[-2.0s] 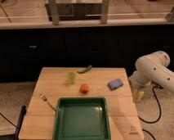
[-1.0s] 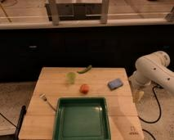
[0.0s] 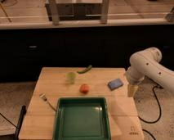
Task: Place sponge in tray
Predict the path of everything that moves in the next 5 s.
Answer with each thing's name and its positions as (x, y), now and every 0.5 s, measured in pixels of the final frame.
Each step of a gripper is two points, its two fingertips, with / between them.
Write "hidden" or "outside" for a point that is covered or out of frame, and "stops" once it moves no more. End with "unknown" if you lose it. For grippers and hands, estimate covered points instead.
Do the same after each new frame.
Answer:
robot's right gripper: (130, 96)/(125, 77) (129, 93)/(123, 75) (128, 91)/(122, 74) (126, 90)/(121, 73) (125, 89)/(120, 73) (124, 89)/(119, 73) (124, 89)/(119, 73) (123, 90)/(118, 74) (121, 91)/(117, 75) (120, 92)/(117, 77) (119, 93)/(117, 79)

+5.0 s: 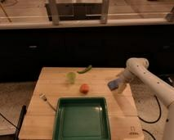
robot's right gripper: (119, 93)/(117, 79) (118, 94)/(117, 79) (118, 94)/(117, 80) (117, 94)/(116, 80) (116, 94)/(116, 81) (116, 94)/(116, 81) (116, 95)/(117, 81) stops

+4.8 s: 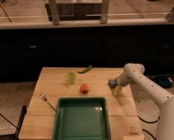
robot's right gripper: (115, 95)/(117, 82) (115, 95)/(117, 82) (115, 95)/(117, 82) (115, 95)/(117, 82) (115, 95)/(117, 82) (115, 95)/(117, 82) (115, 93)/(116, 85) (116, 89)/(117, 88) (117, 89)/(117, 88) (119, 88)/(119, 87) (116, 88)/(116, 87)

